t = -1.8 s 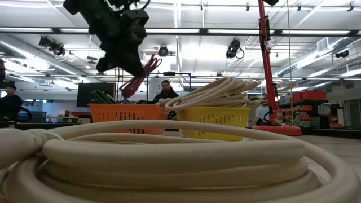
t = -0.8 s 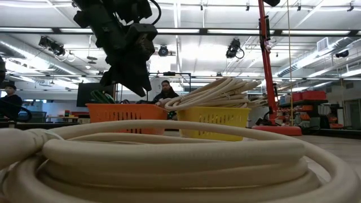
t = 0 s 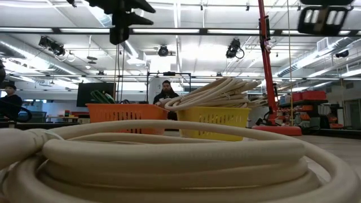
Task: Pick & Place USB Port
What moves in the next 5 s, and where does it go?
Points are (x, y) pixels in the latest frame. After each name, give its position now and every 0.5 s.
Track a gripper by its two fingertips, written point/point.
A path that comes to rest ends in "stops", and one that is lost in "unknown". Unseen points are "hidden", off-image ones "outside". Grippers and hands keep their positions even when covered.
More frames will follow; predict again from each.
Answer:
robot's left gripper: (153, 24)/(155, 13) (129, 31)/(130, 21) (125, 28)/(126, 17) stops
robot's right gripper: outside/(308, 5) outside outside outside outside outside outside outside outside outside outside

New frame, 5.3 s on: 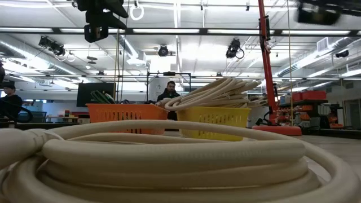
purple cable bundle: (334, 6) (258, 15) (182, 25) (161, 38) (141, 52) (132, 74) (131, 101) (129, 105) (128, 109) stops
robot's left gripper: (126, 28)/(127, 18) (142, 18)/(144, 8) (143, 21)/(146, 14) (140, 14)/(142, 7) (139, 16)/(141, 9) (139, 16)/(140, 10) (139, 17)/(140, 10) (139, 18)/(140, 11) (119, 43)/(120, 38) (71, 64)/(69, 59) (56, 92)/(53, 87)
robot's right gripper: outside (203, 11)/(203, 11) (181, 25)/(181, 25) (139, 34)/(139, 34) (129, 56)/(129, 56) (131, 65)/(131, 65) (131, 66)/(135, 71) (132, 67)/(135, 71) (131, 51)/(134, 56) (131, 29)/(133, 35) outside/(141, 5)

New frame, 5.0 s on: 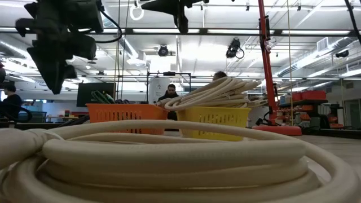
black cable bundle: (83, 122) (83, 122) (83, 122) (83, 122) (84, 123) (84, 123) (82, 119) (80, 114) (105, 84) (130, 54) hidden
robot's left gripper: (56, 92)/(53, 87) (72, 97)/(69, 92) (87, 106)/(84, 102) (89, 106)/(85, 104) (86, 115)/(81, 113) (98, 116)/(93, 114) (91, 127)/(90, 127) (87, 117)/(87, 117) (123, 68)/(123, 67) (136, 61)/(137, 59) (139, 79)/(141, 77)
robot's right gripper: outside/(141, 5) outside outside outside outside outside outside outside outside/(142, 5) (163, 7)/(164, 12) (180, 8)/(181, 12)

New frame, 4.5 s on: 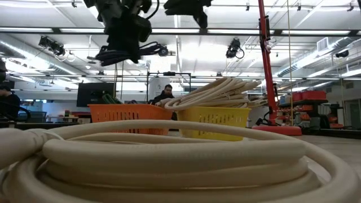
robot's left gripper: (136, 61)/(137, 59) (139, 79)/(141, 77) (143, 79)/(149, 73) (153, 72)/(158, 66) (170, 45)/(174, 37) (163, 26)/(165, 16) (155, 5)/outside (152, 9)/outside (152, 11)/(152, 0) stops
robot's right gripper: (163, 7)/(164, 12) (180, 8)/(181, 12) (185, 10)/(185, 14) (197, 9)/(197, 14) outside outside outside (166, 61)/(168, 66) (209, 89)/(209, 94) (221, 100)/(221, 105) (205, 144)/(209, 151)

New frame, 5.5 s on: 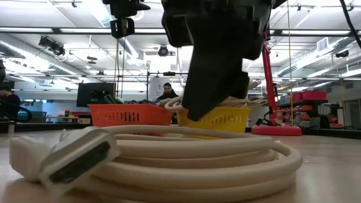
coiled white cable: (158, 164) (158, 164) (155, 165) (152, 165) (136, 161) (133, 88) (156, 65) (184, 58) (213, 50) (215, 57) (213, 67)
robot's left gripper: (149, 8)/outside (149, 8)/outside (149, 8)/outside (148, 8)/outside (148, 9)/outside (148, 9)/outside (149, 8)/outside (149, 9)/outside (153, 16)/(154, 6) (155, 19)/(156, 9) (155, 20)/(156, 10)
robot's right gripper: (183, 110)/(189, 121) (172, 112)/(177, 120) (177, 119)/(183, 127) (179, 136)/(184, 143) (180, 156)/(181, 156) (178, 85)/(178, 85) (191, 42)/(191, 42) (202, 8)/(202, 8) (224, 17)/(224, 18) (220, 44)/(220, 44) (214, 49)/(214, 49)

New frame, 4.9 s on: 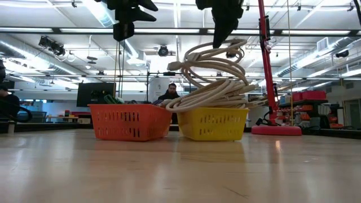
coiled white cable: (212, 64) (219, 79) (221, 83) stops
robot's left gripper: (155, 20)/(156, 10) (155, 20)/(156, 10) (155, 20)/(156, 10) (157, 18)/(158, 9) outside outside outside outside (57, 3)/outside (81, 7)/(81, 3) (91, 5)/outside
robot's right gripper: (214, 48)/(214, 48) (212, 49)/(212, 50) (209, 47)/(210, 48) (195, 31)/(196, 34) outside outside outside outside outside outside outside

